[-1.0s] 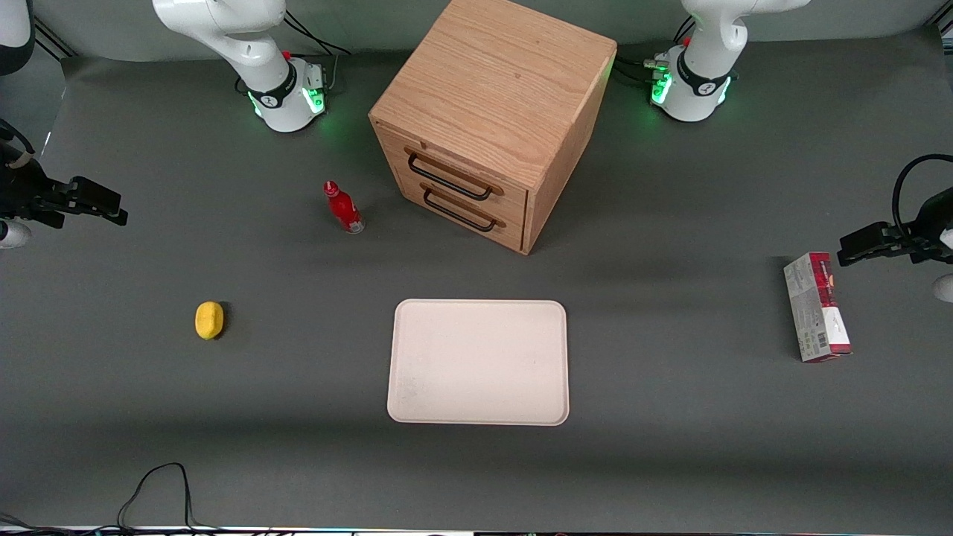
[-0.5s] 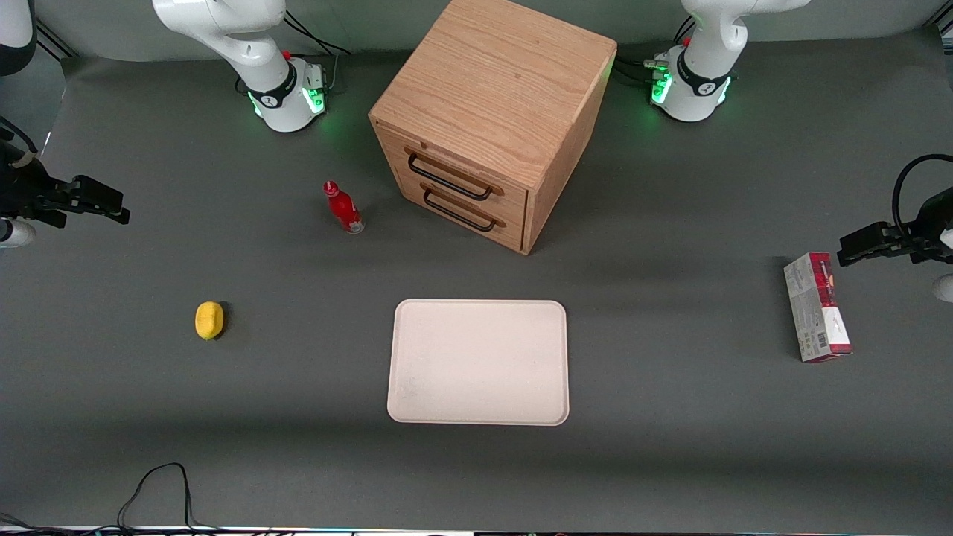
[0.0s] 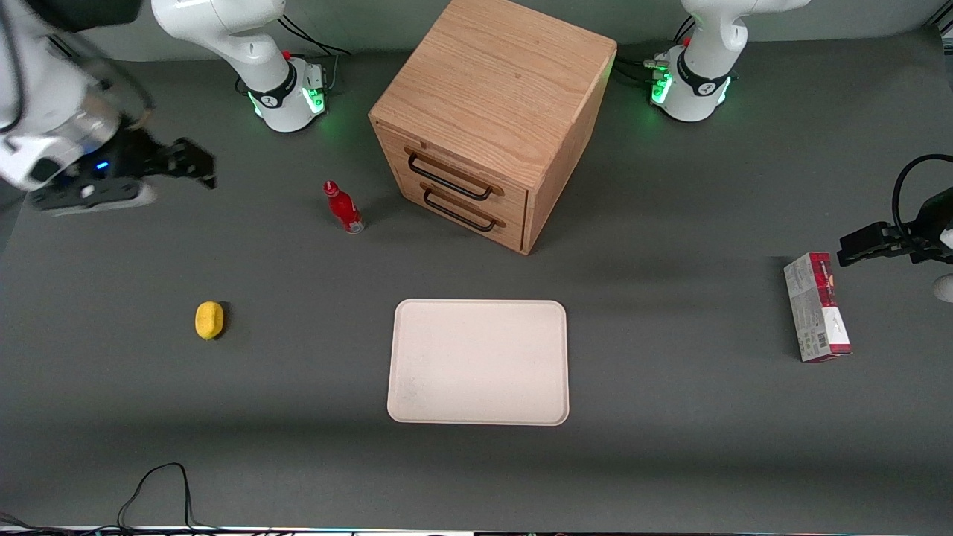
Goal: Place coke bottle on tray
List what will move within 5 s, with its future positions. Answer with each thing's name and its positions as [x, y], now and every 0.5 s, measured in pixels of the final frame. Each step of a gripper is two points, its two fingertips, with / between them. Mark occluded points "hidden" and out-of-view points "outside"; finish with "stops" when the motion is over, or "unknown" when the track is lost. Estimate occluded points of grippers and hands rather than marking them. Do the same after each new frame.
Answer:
red coke bottle: [344, 208] [344, 208] [344, 208] [344, 208] [344, 208] [344, 208] [344, 208] [344, 208] [329, 197] [312, 191] [329, 224]
gripper: [155, 192]/[211, 185] [245, 150]/[297, 140] [273, 154]/[322, 145] [296, 179]/[340, 173] [309, 193]/[349, 189] [311, 196]/[351, 192] [312, 195]/[350, 192] [326, 196]/[340, 194] [316, 187]/[330, 186] [266, 142]/[284, 140] [262, 150]/[281, 148]

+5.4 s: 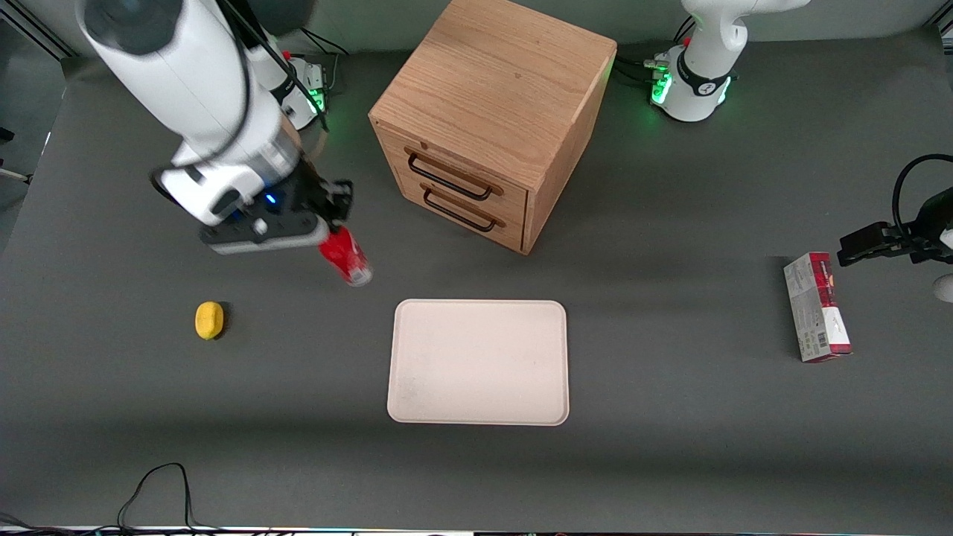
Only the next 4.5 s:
red coke bottle: [343, 252] [390, 312] [397, 359] [404, 368] [410, 374] stops
gripper: [315, 230]/[336, 227] [367, 295]/[387, 292] [376, 348]/[394, 345] [390, 362]/[406, 360] [393, 367]/[409, 365] [375, 369]/[422, 362] [333, 319]/[390, 310] [234, 261]/[296, 256] [100, 237]/[160, 234] [68, 228]/[124, 227]

